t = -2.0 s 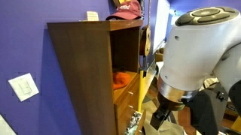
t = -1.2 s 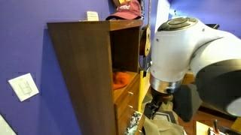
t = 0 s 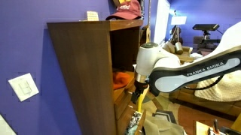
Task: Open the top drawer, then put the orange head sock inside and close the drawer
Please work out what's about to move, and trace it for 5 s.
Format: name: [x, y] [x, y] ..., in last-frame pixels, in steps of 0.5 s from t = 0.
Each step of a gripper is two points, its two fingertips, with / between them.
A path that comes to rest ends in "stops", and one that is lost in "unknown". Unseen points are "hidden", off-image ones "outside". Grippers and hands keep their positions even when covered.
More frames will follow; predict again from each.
wooden drawer with metal knob: [126, 96] [126, 96] [126, 96] [126, 96] [126, 96] [126, 97] [130, 99] [134, 101] [136, 102] stops
gripper: [141, 93]/[135, 102] [141, 91]/[134, 100] [138, 91]/[132, 100] [135, 93]/[131, 99] [133, 95]/[133, 96] [135, 95]/[134, 97] [143, 97]/[142, 99] [154, 101]/[153, 103] [158, 96]/[154, 105] [163, 85]/[158, 95] [151, 71]/[142, 78]

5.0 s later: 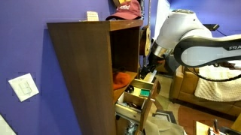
orange knit beanie: [120, 80] [120, 80] [120, 80] [121, 80] [122, 80] [129, 82] [133, 85] stops
gripper: [151, 71]/[142, 78] [136, 70]/[127, 75] [129, 72]/[120, 76] [126, 78]/[120, 81] [129, 79]/[127, 80] [140, 83]/[139, 84] [146, 85]/[145, 88] [149, 80]/[144, 87] [145, 71]/[139, 77] [135, 72]/[127, 76] [129, 78]/[121, 82]

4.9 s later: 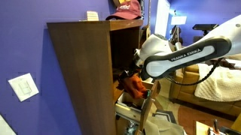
orange knit beanie: [133, 86] [135, 88] [138, 89] [141, 90] [143, 90] stops
gripper: [130, 77]/[121, 81] [131, 79]/[123, 84] [140, 80]/[134, 87] [144, 79]/[139, 86] [143, 73]/[136, 78] [140, 81]/[134, 88] [142, 87]/[137, 94] [144, 88]/[142, 91] [141, 90]/[141, 90] [141, 86]/[138, 89] [147, 73]/[139, 77]

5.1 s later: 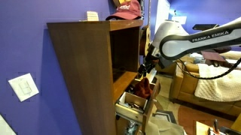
orange knit beanie: [143, 89] [143, 90] [142, 90] [142, 90] [141, 90] [140, 90] [140, 91] [140, 91] [140, 91] [139, 90] [134, 89]
wooden drawer with metal knob: [137, 102] [137, 102] [137, 102] [137, 102] [137, 102] [137, 102] [137, 102] [137, 102] [137, 102] [136, 102] [132, 100]
gripper: [148, 73]/[140, 77] [149, 77]/[144, 79] [140, 81]/[139, 82] [133, 88]/[132, 89] [133, 87]/[129, 89] [137, 80]/[130, 85] [146, 83]/[140, 88] [155, 86]/[150, 94] [160, 86]/[156, 94] [159, 87]/[155, 96] [150, 86]/[146, 94]

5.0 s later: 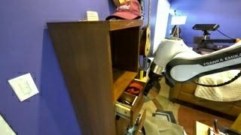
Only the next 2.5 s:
orange knit beanie: [134, 89] [128, 88] hidden hidden hidden hidden
wooden drawer with metal knob: [132, 100] [129, 98] [126, 96] stops
gripper: [150, 86]/[146, 94] [145, 85]/[139, 92] [142, 84]/[135, 90] [145, 81]/[138, 87] [158, 77]/[152, 83] [168, 73]/[162, 79]

